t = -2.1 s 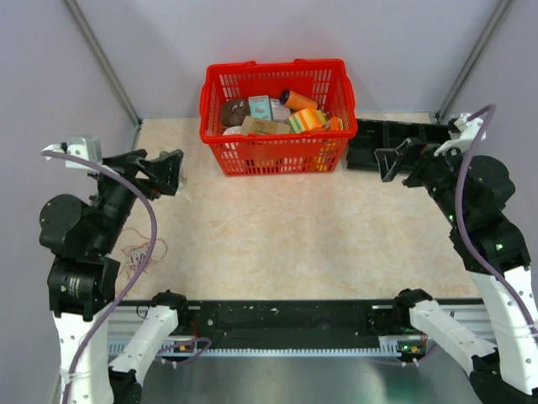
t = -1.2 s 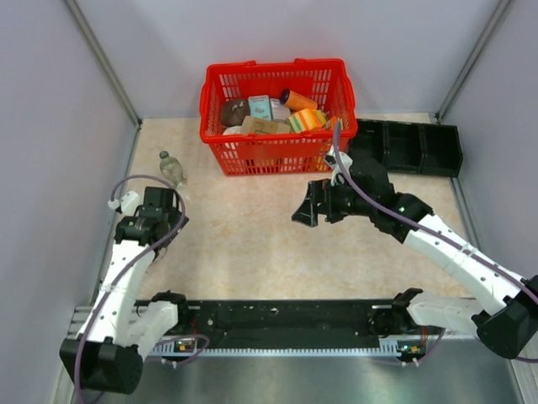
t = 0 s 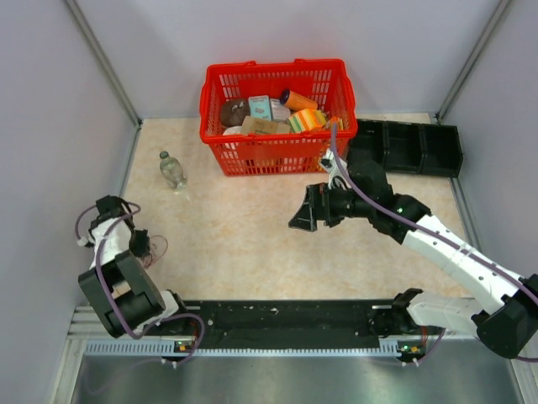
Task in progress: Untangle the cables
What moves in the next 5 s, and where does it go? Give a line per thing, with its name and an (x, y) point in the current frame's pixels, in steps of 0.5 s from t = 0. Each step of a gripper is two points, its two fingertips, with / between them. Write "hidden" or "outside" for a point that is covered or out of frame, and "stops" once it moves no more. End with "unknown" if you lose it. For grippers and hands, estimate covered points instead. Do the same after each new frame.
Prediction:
red cable: (148, 252) (195, 239) (250, 236) (275, 246) (280, 251) (282, 251) (283, 251) (283, 250) (283, 247) (286, 239) (288, 231)
thin orange cable: (139, 253) (182, 244) (236, 234) (259, 242) (264, 246) (266, 246) (266, 246) (266, 246) (262, 245) (256, 244) (254, 245)
thin purple cable: (143, 254) (190, 239) (242, 231) (267, 240) (272, 244) (273, 244) (273, 244) (273, 244) (272, 243) (269, 239) (265, 237)
thin white cable: (144, 254) (190, 242) (244, 236) (269, 246) (272, 247) (273, 247) (273, 247) (273, 247) (273, 246) (270, 243) (267, 240)
robot's left gripper: (147, 254)/(147, 253) (194, 235)/(194, 235) (250, 237)/(250, 237) (267, 244)/(267, 244) (257, 253)/(269, 252) (261, 248)/(269, 248) (261, 245)/(272, 245) (260, 245)/(273, 245) (257, 243)/(277, 243) (264, 240)/(264, 240) (259, 239)/(259, 239)
robot's right gripper: (289, 223)/(309, 216) (302, 224)/(328, 219) (290, 234)/(308, 231) (289, 241)/(303, 245) (292, 233)/(303, 237) (287, 237)/(296, 237) (280, 232)/(285, 231) (278, 230)/(282, 230) (277, 231)/(278, 231) (285, 216)/(285, 216) (306, 172)/(306, 172)

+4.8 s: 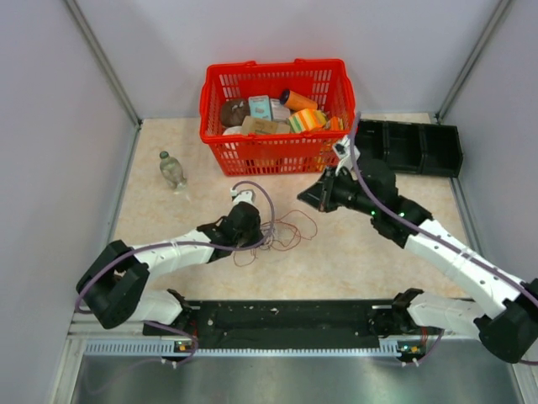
red cable: (290, 231) (285, 231) (284, 230) (283, 229) (282, 227) (291, 214) (312, 175) (345, 140) (373, 99) (420, 83) (372, 133)
thin orange cable: (255, 245) (252, 246) (251, 247) (251, 247) (251, 247) (258, 239) (261, 225) (255, 232) (255, 232) (255, 232) (261, 224)
thin purple cable: (266, 237) (263, 239) (262, 239) (262, 239) (263, 238) (267, 230) (265, 225) (258, 227) stops
robot's right gripper: (298, 195)/(298, 195) (312, 169)/(319, 168) (300, 216)/(315, 211) (293, 212)/(303, 205) (293, 206)/(293, 206) (303, 183)/(303, 183) (328, 132)/(328, 131) (368, 80)/(369, 80) (433, 12)/(434, 12) outside (413, 58)/(413, 57)

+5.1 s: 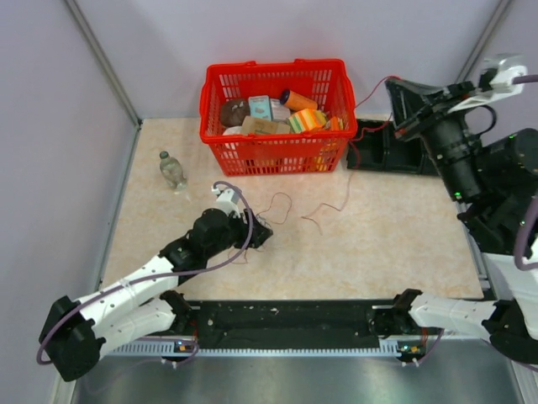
red cable: (357, 147) (352, 184) (359, 216) (361, 227) (362, 233) (363, 232) (364, 230) (366, 221) (366, 193) (369, 153) (366, 147)
robot's left gripper: (258, 230)/(271, 231) (256, 242)/(270, 243) (255, 243)/(268, 245) (255, 243)/(268, 245) (256, 242)/(269, 244) (256, 242)/(269, 244) (254, 242)/(271, 245) stops
robot's right gripper: (390, 77)/(391, 77) (360, 140)/(360, 139) (360, 189)/(361, 189) (357, 223)/(358, 223) (352, 216)/(379, 226) (359, 226)/(383, 238) (362, 220)/(381, 232) (374, 217)/(375, 217) (384, 167)/(384, 167) (386, 127)/(387, 127) (372, 137)/(372, 137)

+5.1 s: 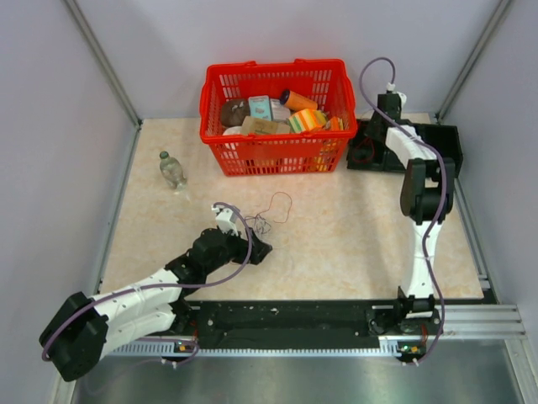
thin orange cable: (265, 221) (265, 221) (265, 221) (265, 221) (265, 221) (265, 221) (265, 221) (265, 221) (264, 222) (263, 224) (273, 213)
robot's left gripper: (251, 243)/(270, 246) (251, 244)/(270, 247) (251, 244)/(270, 247) (251, 244)/(270, 247) (251, 245)/(270, 248) (239, 239)/(259, 237) (252, 231)/(269, 230) (254, 233)/(264, 232) (257, 233)/(258, 233) stops
robot's right gripper: (371, 134)/(371, 134) (369, 146)/(369, 146) (368, 152)/(368, 152) (366, 135)/(378, 139) (371, 152)/(386, 157) (335, 202)/(350, 205) (291, 213)/(303, 211) (279, 199)/(290, 197) (280, 198)/(291, 194) (277, 201)/(284, 198) (293, 189)/(293, 189)

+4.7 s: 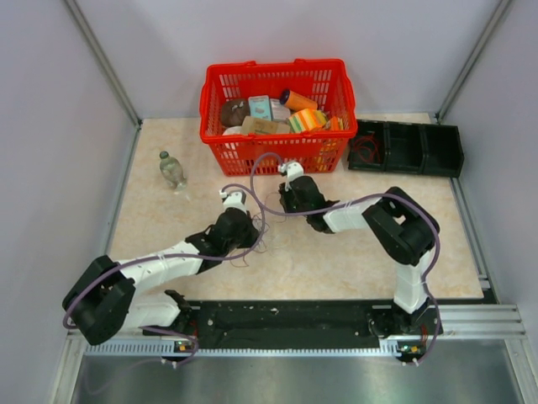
thin orange cable: (263, 224) (282, 204) (332, 163) (376, 135) (458, 164) (487, 187) (375, 171) (366, 213) (363, 241) (366, 260) (368, 269)
thin purple cable: (259, 232) (260, 223) (258, 221) (257, 221) (254, 223) stops
thin white cable: (271, 238) (267, 235) (262, 234) (259, 235) (258, 235) stops
robot's left gripper: (258, 233)/(258, 233) (251, 233)/(251, 233) stops
robot's right gripper: (280, 200)/(282, 200) (317, 161)/(318, 161) (378, 106)/(378, 106) (480, 46)/(480, 46) outside (499, 82)/(499, 82) (423, 138)/(423, 138) (356, 185)/(356, 185) (361, 210)/(361, 210) (357, 245)/(360, 246) (347, 251)/(362, 257)

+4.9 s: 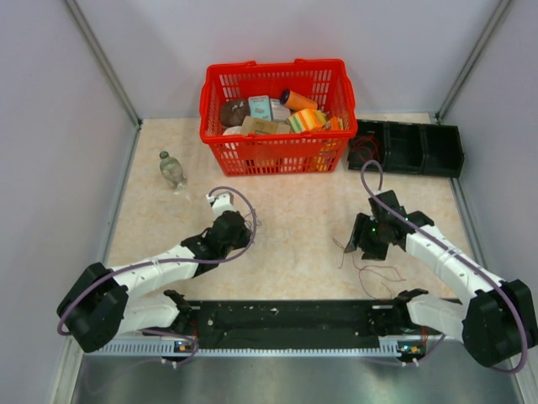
thin orange cable: (368, 269) (368, 269) (368, 269) (368, 269) (367, 269) (364, 267) (362, 259) (361, 257) (362, 255) (362, 258) (363, 241)
robot's right gripper: (347, 251)/(362, 256) (345, 251)/(372, 263) (349, 250)/(374, 268) (353, 253)/(370, 273) (354, 258)/(366, 273) (358, 267)/(359, 267) (362, 232)/(362, 232) (344, 229)/(370, 245) (352, 245)/(368, 262) (361, 256)/(361, 256) (352, 234)/(352, 234)

